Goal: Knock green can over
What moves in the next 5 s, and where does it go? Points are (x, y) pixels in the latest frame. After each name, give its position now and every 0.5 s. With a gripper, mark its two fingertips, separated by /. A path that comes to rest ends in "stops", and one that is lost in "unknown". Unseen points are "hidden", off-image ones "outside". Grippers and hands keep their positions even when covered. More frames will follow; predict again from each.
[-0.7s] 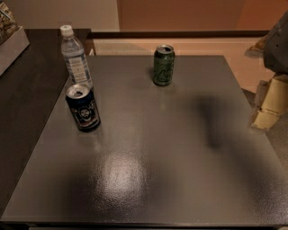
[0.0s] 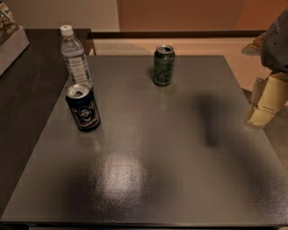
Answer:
robot gripper: (251, 127)/(243, 51) (229, 115)/(230, 47) (208, 103)/(216, 44) (192, 89)/(208, 37) (179, 80)/(199, 34) (169, 78)/(191, 36) (162, 76)/(184, 38) (157, 75)/(179, 39) (153, 75)/(175, 40) (154, 73)/(169, 47) (157, 70)/(168, 50)

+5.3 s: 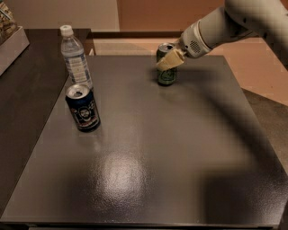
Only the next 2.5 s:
green soda can: (167, 64) (176, 64) (184, 70) (188, 76) (188, 81) (186, 87)
robot gripper: (159, 67)/(166, 53) (168, 69)/(175, 54) (178, 76)/(182, 61) (185, 85)/(187, 69) (186, 92)/(186, 75) (185, 99)/(185, 81)

